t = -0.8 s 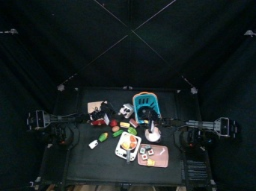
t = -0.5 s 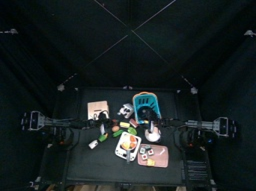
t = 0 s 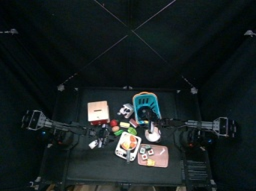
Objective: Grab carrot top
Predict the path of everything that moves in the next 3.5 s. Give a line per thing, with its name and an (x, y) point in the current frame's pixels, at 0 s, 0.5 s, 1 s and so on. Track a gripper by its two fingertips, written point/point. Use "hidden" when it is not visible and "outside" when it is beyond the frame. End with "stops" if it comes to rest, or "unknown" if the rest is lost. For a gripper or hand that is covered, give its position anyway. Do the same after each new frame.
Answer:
robot's left gripper: (117, 136)/(116, 143) (124, 138)/(122, 147) (128, 139)/(126, 148) (133, 140)/(130, 149) (134, 143)/(130, 152) stops

